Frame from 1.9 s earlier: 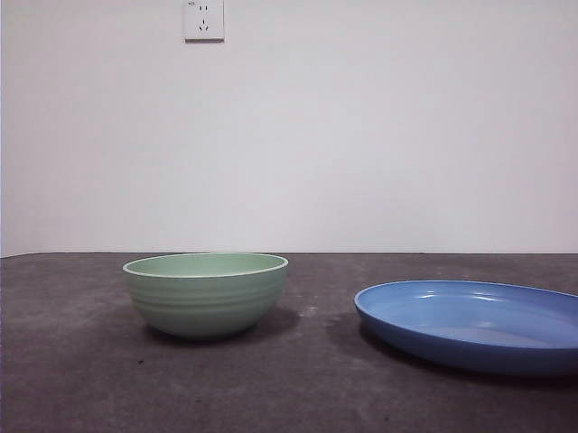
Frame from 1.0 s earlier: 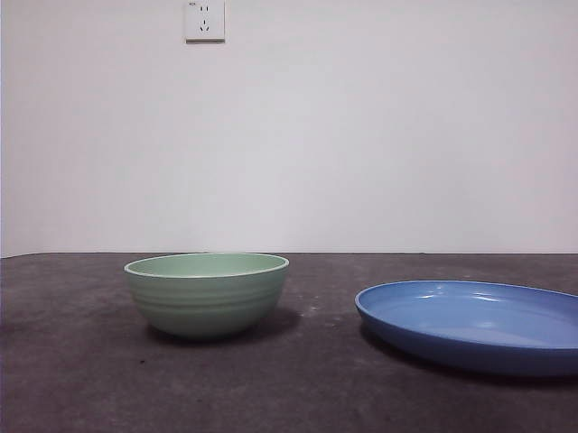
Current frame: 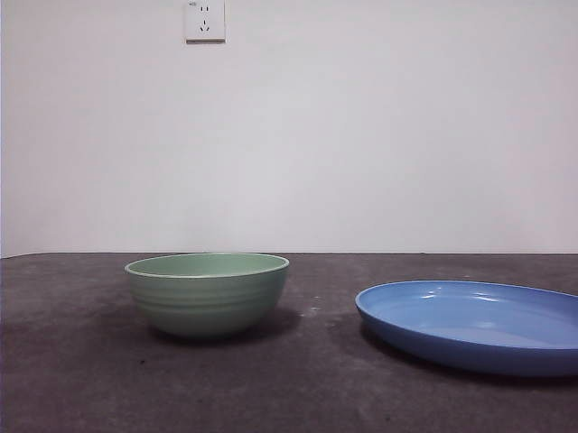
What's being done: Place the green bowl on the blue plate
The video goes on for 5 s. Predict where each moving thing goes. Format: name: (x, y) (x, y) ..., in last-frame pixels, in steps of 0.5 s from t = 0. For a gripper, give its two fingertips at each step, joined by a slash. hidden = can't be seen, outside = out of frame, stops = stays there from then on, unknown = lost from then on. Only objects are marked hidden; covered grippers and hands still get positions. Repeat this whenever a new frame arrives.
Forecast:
green bowl: (206, 294) (206, 294) (206, 294) (206, 294) (206, 294) (206, 294) (204, 294) (200, 292) (212, 249) (311, 220) (425, 240)
left gripper: outside outside outside (60, 106)/(146, 41) (80, 208)/(170, 169) (84, 279)/(177, 249) (107, 281)/(149, 267) (120, 276)/(133, 273) (136, 229)/(146, 229) (234, 196)/(244, 195) (341, 215)/(350, 213)

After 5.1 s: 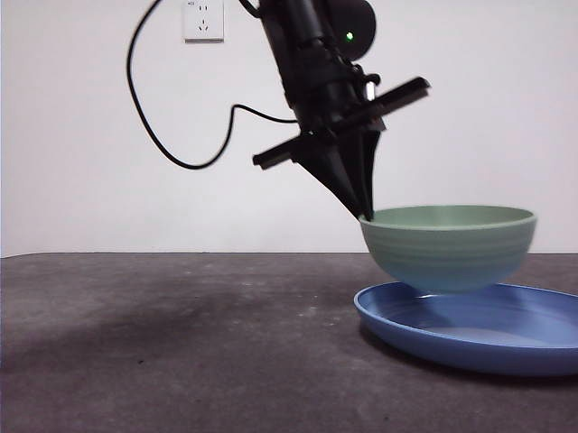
green bowl: (448, 246) (479, 292) (489, 296) stops
left gripper: (361, 221)/(370, 219) (377, 264)/(399, 257) (343, 202)/(425, 173) (307, 53)/(400, 0) outside outside outside outside outside outside outside
right gripper: outside outside outside outside outside outside outside (561, 93)/(576, 122) (574, 205)/(576, 232) (565, 274)/(576, 299) (553, 300)/(576, 323)

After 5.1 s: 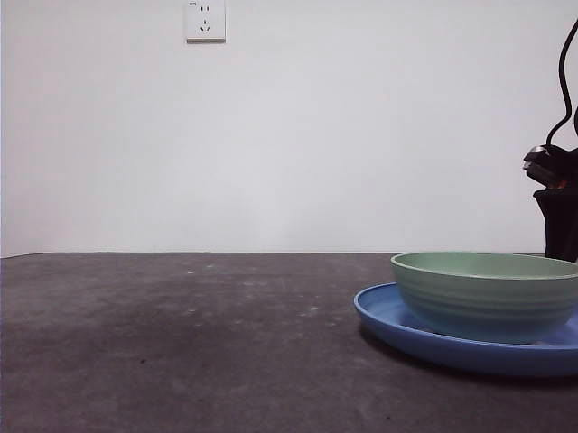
green bowl: (486, 296) (484, 293) (465, 263) (381, 234) (285, 263) (269, 286) stops
blue plate: (484, 327) (482, 323) (472, 292) (389, 261) (290, 293) (274, 316) stops
right gripper: (551, 304)/(576, 327) (576, 319)/(576, 321) (566, 276)/(576, 276) (478, 249)/(489, 246) (387, 280)/(398, 276) (369, 298)/(388, 301) (384, 232)/(421, 251) (447, 77)/(501, 108) outside outside outside

